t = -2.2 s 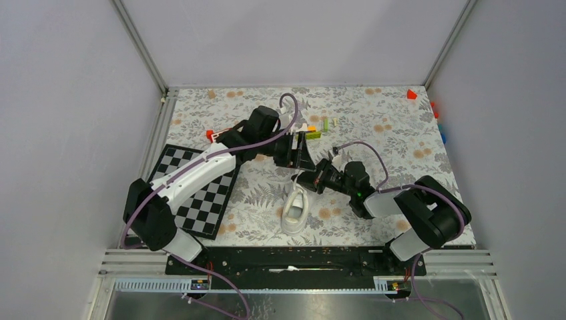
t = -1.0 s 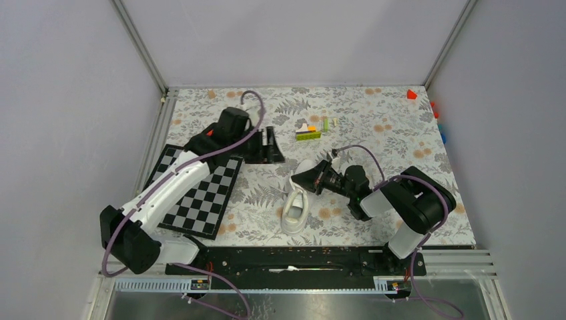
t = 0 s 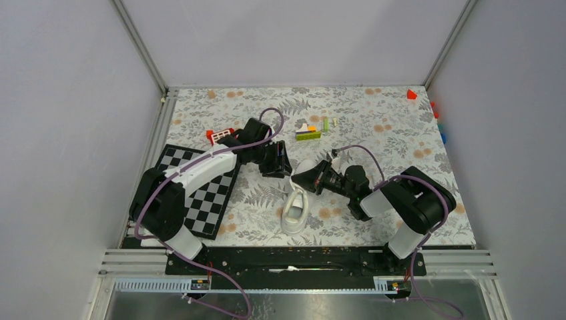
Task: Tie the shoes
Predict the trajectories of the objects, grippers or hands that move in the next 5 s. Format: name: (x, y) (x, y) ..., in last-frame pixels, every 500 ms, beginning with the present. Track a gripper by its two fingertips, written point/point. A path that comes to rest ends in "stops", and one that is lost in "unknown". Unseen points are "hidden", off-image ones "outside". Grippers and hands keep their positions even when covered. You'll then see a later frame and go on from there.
robot's right gripper: (291, 177)/(291, 177) (291, 178)/(291, 178) (290, 177)/(290, 177) (291, 177)/(291, 177) (291, 178)/(291, 178) (291, 177)/(291, 177) (291, 177)/(291, 177) (292, 176)/(292, 176) (293, 175)/(293, 175) (296, 175)/(296, 180) (297, 171)/(303, 175)

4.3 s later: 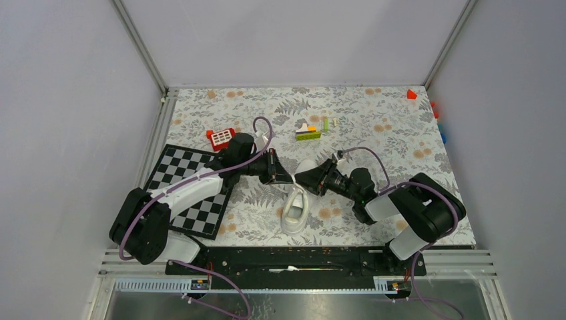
robot's right gripper: (295, 175)/(295, 179) (297, 174)/(301, 178) (294, 176)/(300, 177) (292, 179)/(297, 180) (295, 176)/(295, 176) (308, 179)/(308, 179) (305, 180)/(313, 182) (303, 176)/(309, 177) (310, 173)/(310, 173) (332, 178)/(339, 181) (316, 164)/(325, 165)

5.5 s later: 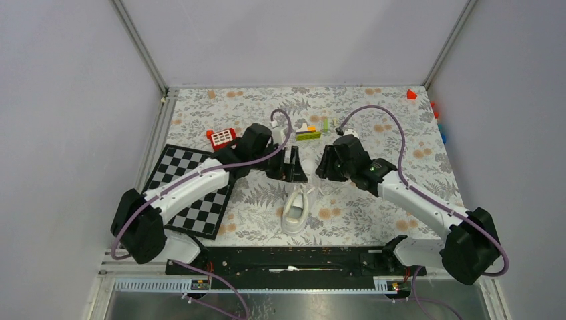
white shoelace: (303, 187) (303, 187) (303, 187) (307, 185) (310, 184) (311, 185) (316, 180) (317, 184) (314, 185) (310, 185) (310, 185)
robot's left gripper: (291, 176)/(306, 179) (294, 185)/(297, 186) (297, 185)/(297, 185) (297, 186)/(297, 186) (297, 186)/(297, 186) (297, 186)/(298, 186) (298, 186)/(298, 186) (297, 186)/(297, 186) (293, 186)/(299, 187) (285, 179)/(295, 180) (283, 176)/(291, 175)
robot's right gripper: (317, 171)/(326, 172) (319, 172)/(328, 173) (308, 178)/(319, 179) (305, 173)/(314, 173) (306, 173)/(314, 172) (320, 167)/(320, 167) (341, 148)/(341, 148) (343, 142)/(343, 142) (318, 171)/(326, 173) (311, 175)/(319, 178) (310, 175)/(317, 178)

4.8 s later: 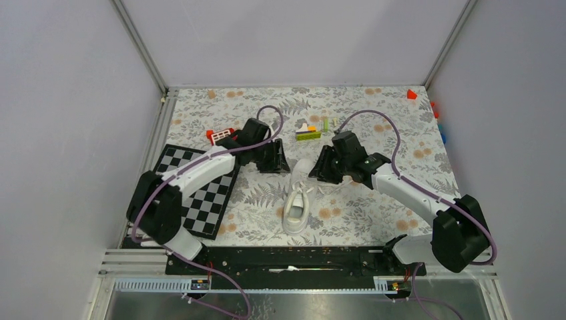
robot's left gripper: (281, 172)/(289, 171) (289, 180)/(297, 180) (289, 179)/(299, 179) (295, 180)/(304, 180) (301, 177)/(308, 177) (296, 172)/(304, 171) (293, 171)/(301, 170) (290, 176)/(297, 175) (294, 180)/(301, 180) (297, 178)/(304, 178) (303, 176)/(309, 176)

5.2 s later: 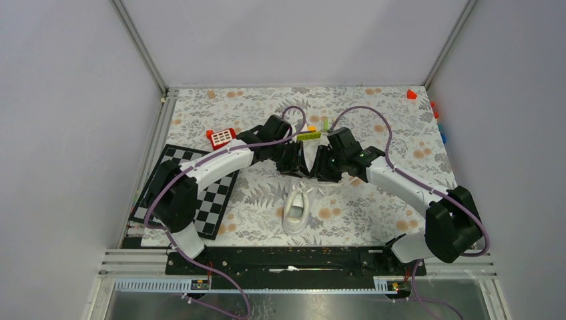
white shoelace: (310, 185) (309, 185) (308, 185) (308, 183) (310, 181) (309, 180) (309, 180) (309, 182) (309, 182) (309, 182) (313, 173)
robot's left gripper: (303, 176)/(309, 176) (304, 181)/(307, 181) (302, 177)/(302, 177) (301, 173)/(301, 173) (301, 172)/(301, 172) (300, 172)/(301, 172) (300, 172)/(300, 172) (293, 169)/(302, 169) (287, 166)/(302, 167) (280, 167)/(292, 166) (289, 176)/(297, 173)
robot's right gripper: (309, 177)/(317, 179) (311, 177)/(320, 179) (312, 176)/(321, 179) (314, 176)/(323, 181) (325, 169)/(332, 178) (315, 169)/(319, 177) (320, 173)/(320, 173) (326, 144)/(326, 144) (330, 135)/(330, 135) (336, 135)/(336, 135) (340, 147)/(340, 147)

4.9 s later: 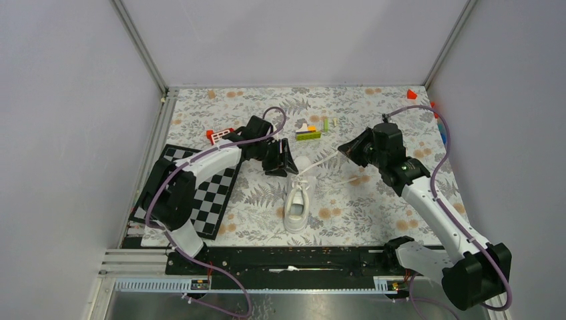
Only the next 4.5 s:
white shoelace: (313, 173) (312, 173) (309, 176) (305, 179) (304, 179) (304, 179) (302, 178) (301, 178) (299, 180) (297, 182)
robot's left gripper: (287, 175)/(297, 172) (292, 172)/(292, 172) (281, 170)/(281, 170) (264, 183)/(281, 180) (276, 173)/(292, 172) (285, 173)/(297, 173) (292, 171)/(292, 171) (280, 159)/(280, 159) (262, 160)/(262, 160) (264, 157)/(264, 157)
robot's right gripper: (340, 148)/(340, 148) (341, 147)/(341, 147) (341, 147)/(341, 147) (341, 148)/(341, 148) (341, 149)/(341, 149) (341, 151)/(341, 151) (341, 151)/(341, 151) (342, 151)/(342, 151) (335, 146)/(335, 146) (320, 129)/(328, 134)

